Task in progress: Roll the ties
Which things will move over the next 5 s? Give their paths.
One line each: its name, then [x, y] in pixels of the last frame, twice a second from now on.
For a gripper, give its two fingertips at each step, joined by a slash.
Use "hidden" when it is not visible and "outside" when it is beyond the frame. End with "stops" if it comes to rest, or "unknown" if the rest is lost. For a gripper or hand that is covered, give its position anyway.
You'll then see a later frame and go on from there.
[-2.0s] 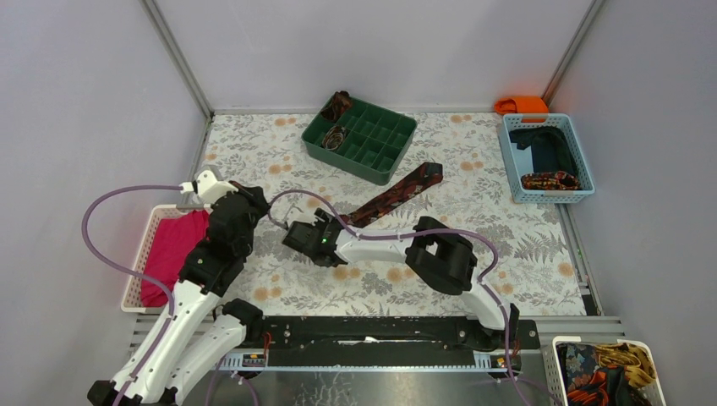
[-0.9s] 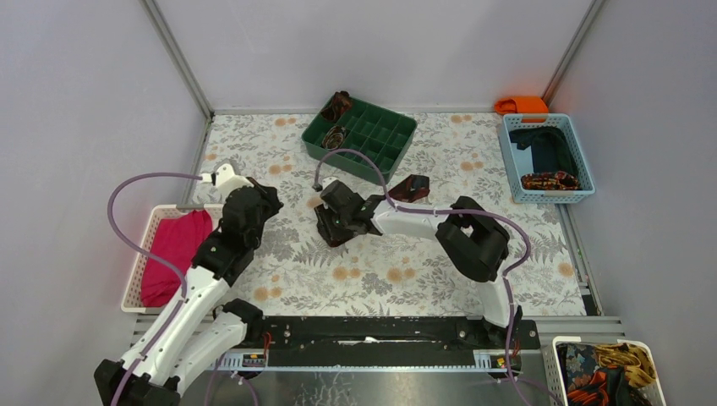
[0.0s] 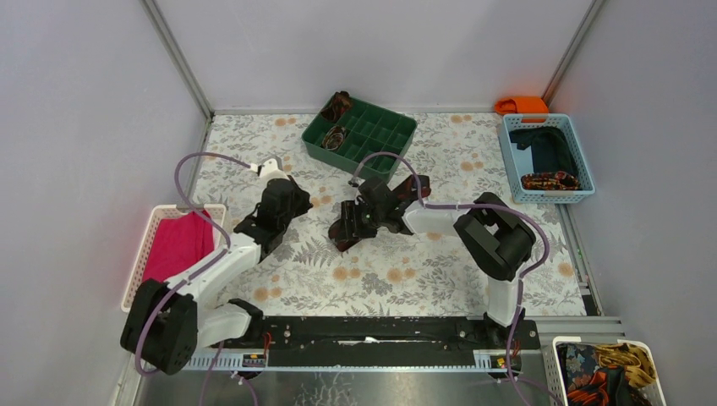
robot's left gripper: [309, 192]/[309, 192] [329, 198]/[329, 198] [343, 200]/[343, 200] [346, 206]/[346, 206] [349, 206]/[349, 206] [349, 203]/[349, 203] [353, 205]/[353, 205] [363, 211]/[363, 211] [365, 212]/[365, 212] [352, 202]/[352, 202] [315, 181]/[315, 181]
robot's right gripper: [336, 239]/[348, 238] [345, 235]/[358, 234] [348, 238]/[363, 236] [354, 232]/[370, 228] [361, 227]/[378, 223] [369, 228]/[384, 223] [385, 243]/[385, 243] [375, 247]/[375, 247] [366, 237]/[366, 237] [373, 234]/[373, 234] [361, 232]/[372, 223]

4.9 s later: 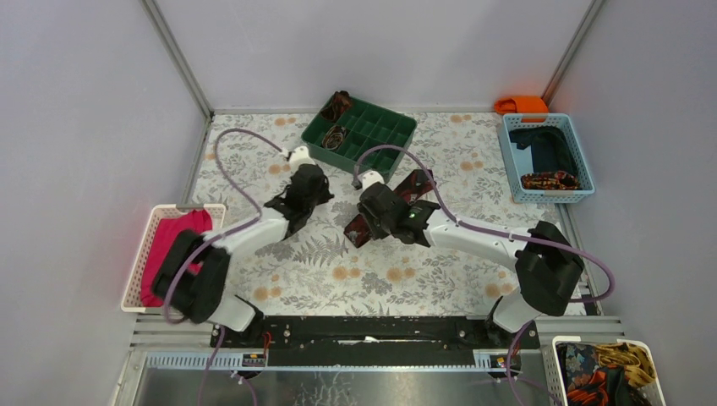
dark red patterned tie: [388, 209] [389, 207] [392, 204] [392, 203] [392, 202] [392, 202] [376, 217] [373, 220] [376, 221] stops
robot's left gripper: [327, 185]/[327, 185] [294, 185]/[294, 185] [291, 190]/[291, 190] [292, 191]/[292, 191] [290, 194]/[290, 194] [290, 194]/[290, 194] [291, 192]/[291, 192] [305, 192]/[305, 192] [323, 196]/[323, 196] [332, 198]/[332, 198] [339, 204]/[339, 204]
robot's right gripper: [371, 227]/[378, 223] [348, 246]/[362, 230] [349, 241]/[363, 223] [341, 235]/[356, 216] [348, 233]/[363, 215] [357, 224]/[368, 214] [338, 234]/[349, 229] [342, 232]/[354, 231] [344, 232]/[361, 229] [354, 231]/[373, 226] [356, 226]/[376, 219]

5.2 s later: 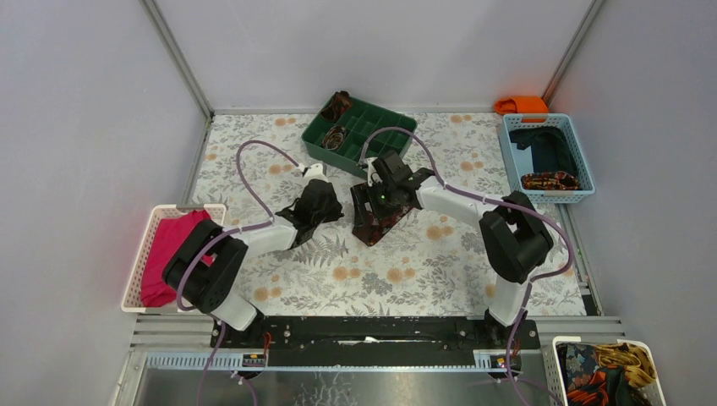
robot's left gripper: [342, 205]/[342, 205] [352, 203]/[352, 203] [358, 205]/[358, 205] [362, 204]/[362, 204] [368, 202]/[368, 202] [371, 205]/[371, 205] [376, 207]/[376, 207] [375, 206]/[375, 206] [353, 205]/[353, 205] [371, 216]/[371, 216] [370, 215]/[370, 215]
robot's right gripper: [356, 224]/[376, 216] [369, 226]/[390, 218] [381, 216]/[403, 209] [388, 212]/[410, 206] [405, 237]/[405, 237] [393, 240]/[393, 240] [383, 234]/[383, 234] [382, 234]/[382, 234] [389, 240]/[389, 240] stops

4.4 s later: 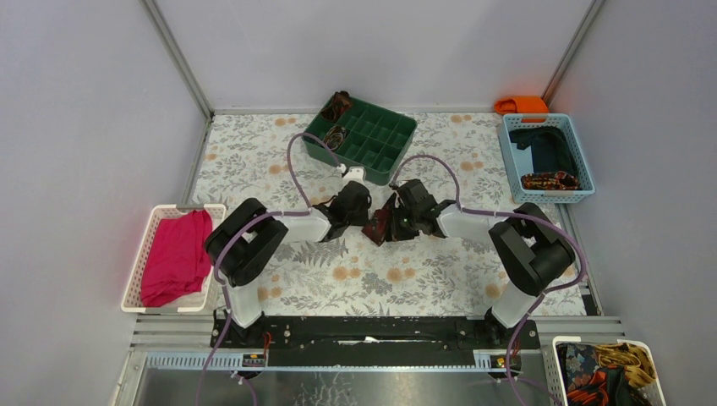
dark red patterned tie: [382, 219] [383, 218] [385, 217] [387, 219] [391, 218] [396, 217] [398, 216] [399, 215] [400, 213] [396, 209] [366, 224]
robot's left gripper: [368, 214]/[368, 214] [371, 217]/[371, 217] [357, 198]/[357, 198] [385, 210]/[385, 210] [375, 205]/[375, 205] [341, 197]/[341, 197] [320, 205]/[320, 205] [314, 209]/[314, 209] [316, 210]/[316, 210] [311, 203]/[311, 203] [303, 199]/[303, 199]
robot's right gripper: [387, 239]/[387, 239] [386, 238]/[386, 238] [402, 236]/[402, 236] [400, 225]/[400, 225] [410, 230]/[410, 230] [397, 229]/[405, 225] [381, 249]/[394, 234] [376, 246]/[391, 227] [380, 240]/[394, 223] [384, 229]/[393, 219] [349, 239]/[358, 232]

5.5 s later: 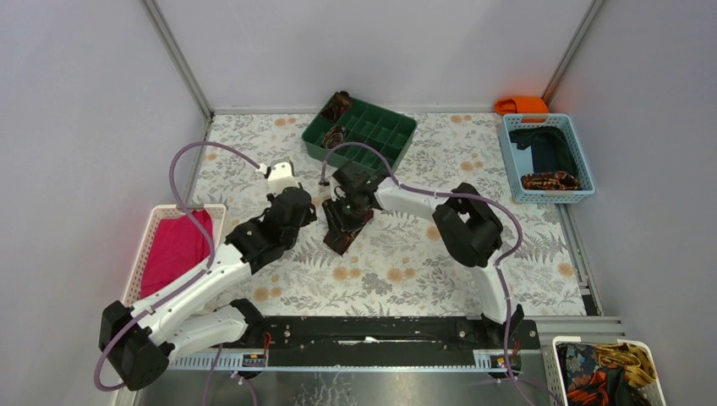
dark red patterned tie: [350, 230] [348, 229] [350, 226] [351, 224] [349, 226] [348, 225] [361, 216] [372, 213] [383, 211] stops
robot's left gripper: [307, 201]/[307, 201] [314, 204]/[314, 204] [318, 206]/[318, 206] [320, 208]/[320, 208] [311, 209]/[311, 209] [322, 210]/[322, 210] [325, 213]/[325, 213] stops
robot's right gripper: [331, 242]/[340, 239] [332, 240]/[343, 235] [331, 237]/[345, 229] [341, 224]/[348, 221] [338, 233]/[344, 233] [334, 229]/[346, 230] [339, 221]/[356, 219] [347, 218]/[365, 216] [357, 212]/[379, 211] [365, 207]/[390, 203] [383, 192]/[410, 188]

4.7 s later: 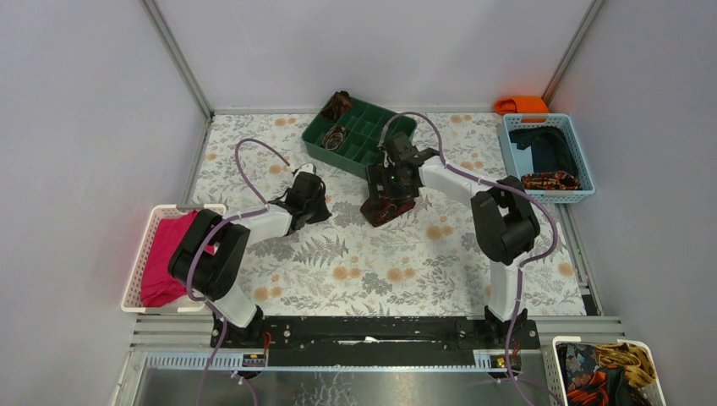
robot's left gripper: [329, 211]/[329, 211] [330, 211]/[330, 211] [338, 204]/[338, 204] [349, 208]/[349, 208] [359, 209]/[359, 209] [361, 195]/[361, 195] [373, 177]/[373, 177] [383, 189]/[383, 189] [384, 191]/[384, 191] stops
robot's right gripper: [372, 204]/[398, 200] [387, 189]/[399, 187] [385, 206]/[389, 204] [393, 206]/[399, 205] [397, 208]/[402, 207] [408, 204]/[421, 204] [406, 197]/[420, 202] [398, 192]/[408, 198] [395, 190]/[405, 196] [389, 186]/[399, 192] [382, 196]/[392, 199]

